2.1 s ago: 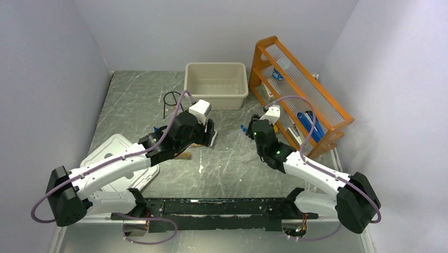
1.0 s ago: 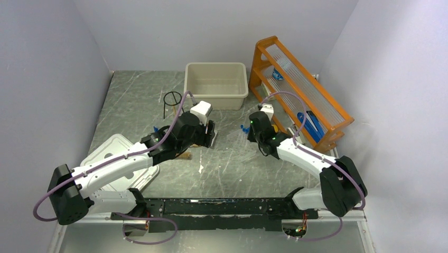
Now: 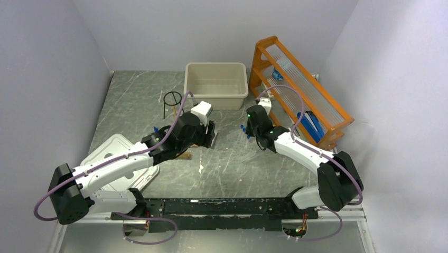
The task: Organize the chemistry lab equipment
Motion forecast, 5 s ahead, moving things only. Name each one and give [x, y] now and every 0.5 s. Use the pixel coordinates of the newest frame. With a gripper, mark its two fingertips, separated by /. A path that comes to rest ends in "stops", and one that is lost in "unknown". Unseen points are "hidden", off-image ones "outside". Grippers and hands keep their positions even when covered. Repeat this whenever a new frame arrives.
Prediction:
robot's left gripper: [202, 128]/[214, 134] [202, 128]/[214, 134] [202, 128]/[214, 134] [202, 128]/[214, 134] [202, 128]/[214, 134] [202, 128]/[215, 134] [202, 129]/[215, 134] [202, 129]/[215, 134] [178, 129]/[195, 130] [162, 95]/[175, 91] [163, 103]/[168, 101]
robot's right gripper: [249, 127]/[252, 127] [247, 128]/[250, 128] [247, 130]/[248, 130] [247, 124]/[251, 124] [248, 126]/[250, 126] [247, 128]/[249, 128] [247, 131]/[248, 131] [246, 127]/[251, 127] [239, 127]/[248, 127] [230, 123]/[239, 123] [220, 129]/[228, 128]

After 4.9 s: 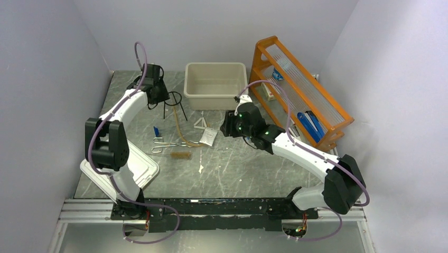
black wire tripod stand: [174, 103] [173, 101] [167, 81] [191, 64] [203, 72] [199, 80] [197, 81] stops
robot's left gripper: [160, 101]/[168, 98] [166, 100]/[167, 100] [157, 83]/[157, 83] [182, 56]/[183, 56] [199, 73]/[199, 73] [192, 81]/[193, 81] [187, 81]/[188, 81] [188, 84]/[190, 83] [185, 80]/[191, 78] [163, 67]/[179, 63] [155, 127]/[168, 125]
robot's right gripper: [221, 128]/[230, 127] [220, 127]/[228, 126] [224, 122]/[231, 121] [234, 114]/[242, 114] [241, 114]/[250, 115] [240, 116]/[248, 116] [238, 118]/[246, 118] [236, 120]/[245, 120] [235, 118]/[244, 117] [220, 121]/[230, 120] [202, 134]/[210, 132]

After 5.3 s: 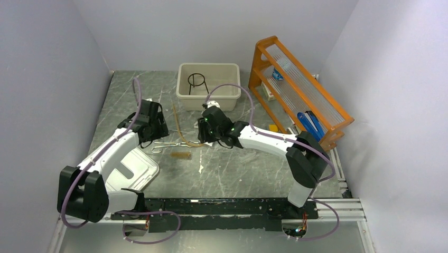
graduated cylinder with blue base: hidden hidden hidden hidden hidden [175, 106] [190, 113] [188, 112] [195, 101] [201, 91] [206, 86]
robot's left gripper: [152, 137]/[166, 133] [151, 135]/[160, 131] [156, 133]/[157, 132] [156, 131]/[156, 131] [150, 120]/[150, 120] [162, 114]/[163, 114] [172, 117]/[172, 117] [169, 114]/[169, 114] [158, 106]/[175, 110] [162, 104]/[179, 106] [171, 112]/[185, 111]
robot's right gripper: [199, 137]/[206, 136] [198, 139]/[205, 137] [198, 137]/[206, 136] [198, 135]/[205, 133] [192, 129]/[202, 126] [182, 95]/[194, 83] [185, 117]/[190, 106] [188, 120]/[189, 117] [195, 103]/[197, 100] [205, 94]/[206, 92] [209, 93]/[210, 91]

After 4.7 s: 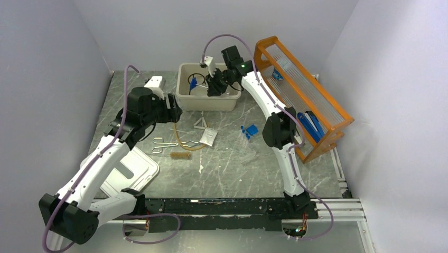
beige plastic bin: [209, 86] [209, 86] [209, 87] [211, 89] [211, 88] [211, 88] [211, 88] [209, 89] [210, 90] [210, 92] [213, 98]
black wire tripod stand: [197, 83] [197, 84] [197, 84] [200, 85] [201, 84] [201, 83] [201, 83] [201, 84] [201, 85] [201, 86] [203, 92]
graduated cylinder with blue base: [204, 86] [206, 87] [207, 88] [202, 92] [203, 91] [206, 93] [211, 96] [211, 98] [212, 98] [212, 100] [213, 106]
robot's left gripper: [167, 110]/[182, 111] [175, 114]/[189, 111] [174, 114]/[188, 109] [183, 106]/[191, 103] [185, 101]/[193, 98] [183, 100]/[192, 97] [169, 95]/[179, 92] [157, 109]/[169, 107] [158, 120]/[172, 117] [161, 126]/[175, 123] [162, 134]/[175, 131]
robot's right gripper: [208, 95]/[209, 93] [211, 89]/[212, 86] [210, 97]/[211, 95] [205, 99]/[206, 97] [206, 97]/[207, 95] [210, 102]/[211, 100] [210, 107]/[213, 102] [209, 97]/[215, 90] [205, 107]/[211, 98] [208, 107]/[210, 104] [209, 116]/[210, 114]

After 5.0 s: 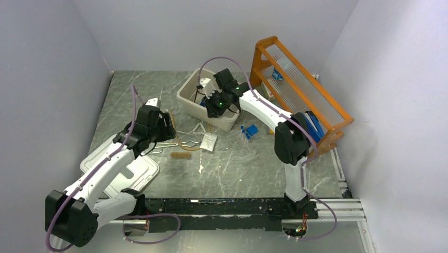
tan rubber tubing: [181, 136] [181, 136] [180, 138] [180, 138] [180, 138] [181, 138] [183, 133] [172, 118] [180, 113] [191, 111] [203, 109]
robot's left gripper: [162, 134]/[175, 132] [163, 139]/[173, 136] [172, 143]/[178, 141] [175, 139]/[178, 138] [175, 133]/[179, 132] [176, 136]/[178, 135] [174, 128]/[174, 128] [170, 111]/[170, 111] [167, 109]/[167, 109] [163, 110]/[168, 109] [166, 106]/[183, 104]
robot's right gripper: [209, 117]/[210, 115] [206, 108]/[213, 103] [214, 116]/[220, 113] [216, 121]/[221, 118] [216, 120]/[221, 119] [216, 120]/[220, 118] [211, 124]/[218, 121] [187, 138]/[195, 130] [170, 138]/[175, 132] [172, 134]/[172, 134] [192, 98]/[192, 98]

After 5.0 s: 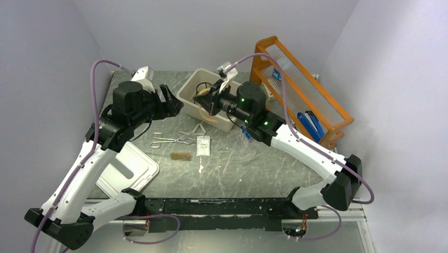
tan rubber tubing: [204, 109] [218, 105] [222, 104] [217, 93] [221, 101] [222, 106] [221, 107] [221, 105] stops
robot's left gripper: [166, 106]/[183, 104] [171, 112]/[187, 111] [175, 118]/[190, 117] [176, 120]/[190, 120] [176, 121]/[190, 120] [176, 124]/[190, 124] [174, 126]/[189, 125] [168, 129]/[183, 127] [159, 126]/[174, 122] stops
robot's right gripper: [195, 97]/[195, 97] [206, 88]/[206, 88] [208, 86]/[208, 86] [207, 78]/[207, 78] [211, 86]/[211, 86] [213, 97]/[214, 97] [216, 94]/[224, 93] [210, 97]/[219, 95] [200, 141]/[212, 137] [200, 147]/[211, 145] [199, 146]/[205, 145]

